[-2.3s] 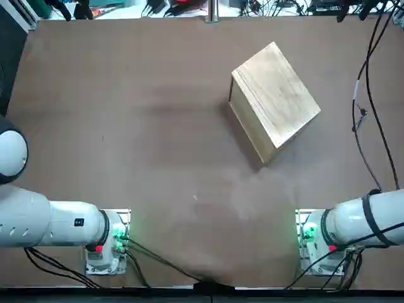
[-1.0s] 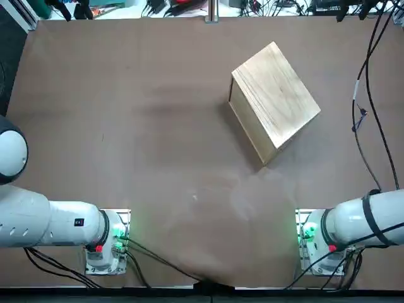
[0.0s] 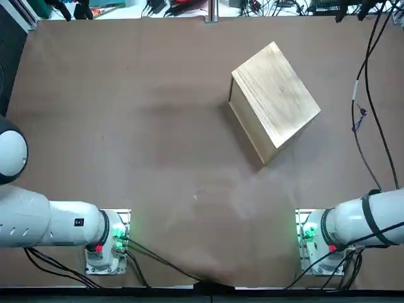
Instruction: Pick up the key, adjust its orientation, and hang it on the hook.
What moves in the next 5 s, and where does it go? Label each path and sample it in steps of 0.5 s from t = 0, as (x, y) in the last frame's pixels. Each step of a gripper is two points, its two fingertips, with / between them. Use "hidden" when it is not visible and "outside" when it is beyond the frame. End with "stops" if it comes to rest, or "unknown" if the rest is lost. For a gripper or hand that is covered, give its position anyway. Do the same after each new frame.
right gripper: (338, 21)/(360, 20) (346, 21)/(369, 24) (363, 27)/(386, 36) (378, 33)/(399, 46) (387, 42)/(403, 58) (389, 53)/(402, 73) (382, 70)/(395, 89) (372, 85)/(383, 103) (364, 97)/(374, 114) (359, 106)/(369, 123) (356, 113)/(366, 130)

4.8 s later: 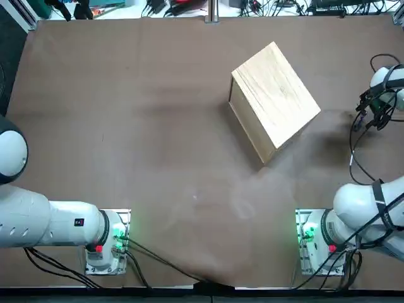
key with blue keychain: (360, 118) (360, 118) (360, 118) (360, 118) (360, 118) (359, 118) (358, 118) (359, 110) (360, 91) (356, 72) (346, 57)
right gripper: (357, 110)/(366, 127) (356, 116)/(366, 132) (354, 116)/(365, 133) (352, 117)/(363, 133) (350, 119)/(362, 134) (353, 122)/(359, 130) (354, 124)/(357, 128) (355, 116)/(358, 120) (358, 95)/(361, 98) (354, 76)/(358, 79) (346, 63)/(349, 65)

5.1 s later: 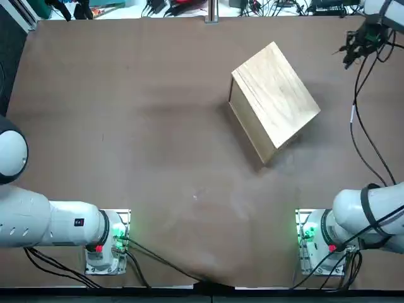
key with blue keychain: (345, 54) (322, 52) (309, 50) (300, 50) (295, 52) (290, 52) (288, 52) (286, 52) (286, 53) (286, 56) (287, 59)
right gripper: (344, 61)/(348, 63) (323, 58)/(326, 60) (311, 57)/(315, 59) (303, 57)/(307, 58) (297, 59)/(301, 60) (292, 60)/(295, 61) (289, 59)/(293, 60) stops

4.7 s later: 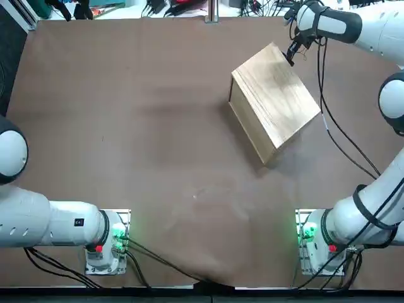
right gripper: (287, 59)/(290, 60) (287, 59)/(290, 61) (288, 60)/(291, 62) (288, 61)/(291, 62) (288, 61)/(291, 62) (288, 62)/(291, 63) (288, 62)/(291, 61) (287, 62)/(291, 58) (287, 62)/(290, 54) (292, 55)/(297, 46) (308, 44)/(318, 35)

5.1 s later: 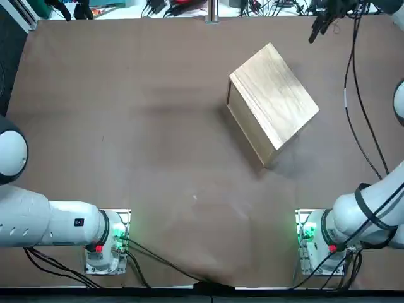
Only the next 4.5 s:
right gripper: (311, 42)/(322, 33) (326, 29)/(342, 25) (338, 18)/(358, 16) (342, 17)/(364, 15) stops

